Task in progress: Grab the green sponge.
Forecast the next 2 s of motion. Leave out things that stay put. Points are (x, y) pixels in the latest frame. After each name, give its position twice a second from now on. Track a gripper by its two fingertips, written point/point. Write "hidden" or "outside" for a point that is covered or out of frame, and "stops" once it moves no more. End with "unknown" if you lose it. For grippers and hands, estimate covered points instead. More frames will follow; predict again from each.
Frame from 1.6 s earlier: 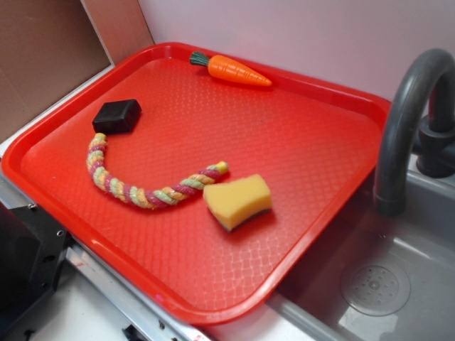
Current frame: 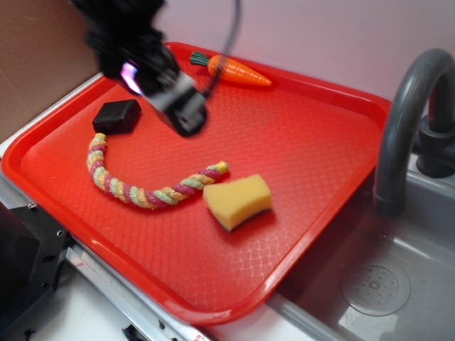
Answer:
robot's right gripper: (157, 88)/(196, 115) (224, 149)/(256, 181) (238, 183)/(268, 225) (243, 195)/(275, 239) (238, 185)/(257, 209)

